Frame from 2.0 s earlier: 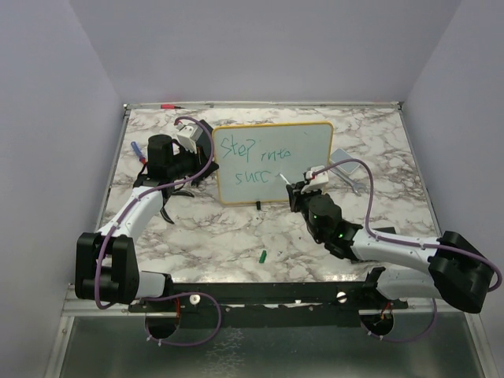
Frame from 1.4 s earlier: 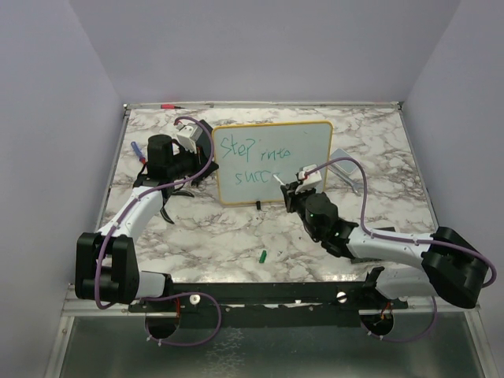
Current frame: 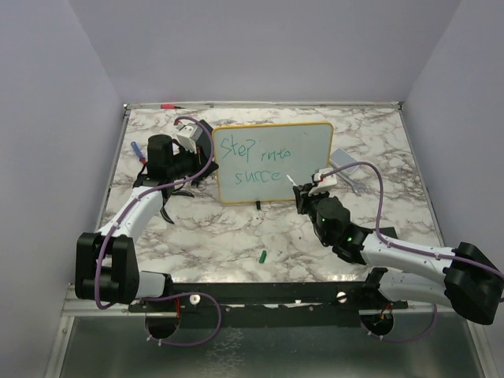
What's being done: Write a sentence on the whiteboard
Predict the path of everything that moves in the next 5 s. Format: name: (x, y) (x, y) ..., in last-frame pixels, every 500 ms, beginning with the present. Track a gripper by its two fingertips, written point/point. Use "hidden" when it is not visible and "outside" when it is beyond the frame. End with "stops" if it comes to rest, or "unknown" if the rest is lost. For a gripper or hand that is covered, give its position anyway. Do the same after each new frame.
white marker pen: (296, 187) (295, 185) (294, 184) (296, 184) (296, 188) (299, 186) (305, 182) (307, 181) (301, 182) (304, 184) (304, 188)
robot's right gripper: (297, 185)/(298, 185) (301, 179)/(302, 179) (292, 179)/(293, 178) (297, 183)/(298, 183) (298, 186)/(299, 186) (295, 188)/(296, 188) (306, 181)/(308, 181) (307, 180)/(308, 179) (300, 179)/(301, 178) (306, 182)/(307, 182) (303, 187)/(305, 187)

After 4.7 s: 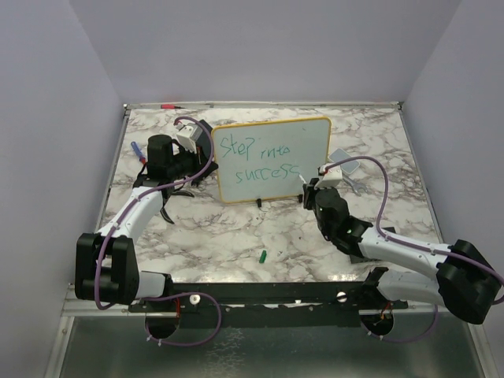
white marker pen: (307, 186) (302, 190) (308, 187) (312, 192) (310, 191) (315, 189) (321, 188) (318, 192) (313, 202) (310, 214) (309, 217)
robot's left gripper: (217, 164)/(217, 164) (217, 164)/(217, 164) (217, 164)/(217, 164) (217, 164)/(217, 165) (217, 164)/(217, 165) (217, 164)/(217, 164) (210, 160)/(220, 163) (200, 154)/(218, 161) (215, 172)/(234, 179) (251, 239)/(266, 248) (253, 253)/(268, 261)
robot's right gripper: (307, 184)/(308, 184) (301, 187)/(302, 187) (311, 185)/(312, 185) (311, 190)/(312, 190) (309, 189)/(310, 189) (316, 185)/(318, 185) (321, 188)/(322, 188) (319, 189)/(320, 189) (313, 201)/(314, 201) (307, 216)/(308, 215) (308, 216)/(309, 216)

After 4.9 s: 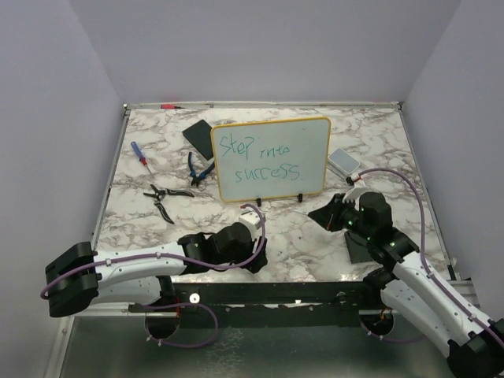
white marker pen: (310, 215) (306, 220) (306, 220) (306, 221) (304, 213) (293, 220) (292, 225) stops
robot's left gripper: (252, 252)/(267, 261) (258, 255)/(268, 261) (261, 256)/(266, 260) (260, 255)/(260, 255) (254, 217)/(254, 217) (262, 231)/(262, 231) (264, 234)/(264, 234) stops
robot's right gripper: (310, 214)/(311, 214) (306, 218)/(307, 218) (307, 218)/(308, 218) (309, 221)/(309, 221) (308, 209)/(309, 209) (298, 217)/(299, 217) (298, 221)/(299, 221) (298, 222)/(298, 222) stops

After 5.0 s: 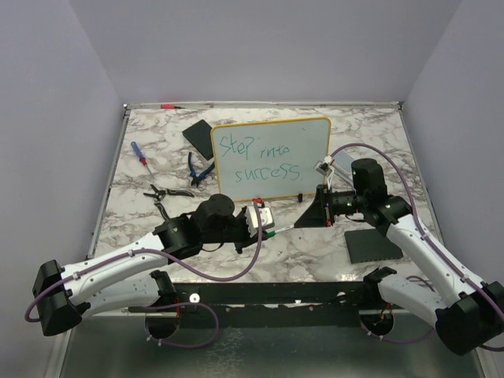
white marker pen: (290, 228) (289, 228) (288, 232) (285, 235) (283, 239) (280, 240) (287, 228) (293, 236) (285, 249) stops
green marker cap: (269, 235) (270, 235) (270, 239) (267, 242) (264, 246) (261, 248) (269, 231) (276, 239) (267, 246) stops
robot's left gripper: (268, 236)/(268, 236) (269, 236)/(269, 236) (268, 239)/(268, 239) (266, 242)/(266, 242) (262, 246)/(262, 246) (260, 248)/(260, 248) (259, 210)/(271, 231) (216, 175)/(241, 186) (183, 167)/(211, 169) (166, 167)/(194, 164) (148, 166)/(177, 158)
robot's right gripper: (295, 225)/(295, 224) (294, 226)/(294, 226) (289, 230)/(290, 230) (286, 234)/(286, 233) (280, 238)/(281, 237) (277, 240)/(277, 239) (287, 226)/(288, 225) (290, 235)/(291, 235) (284, 234)/(297, 234) (303, 209)/(326, 212) (354, 176)/(378, 187)

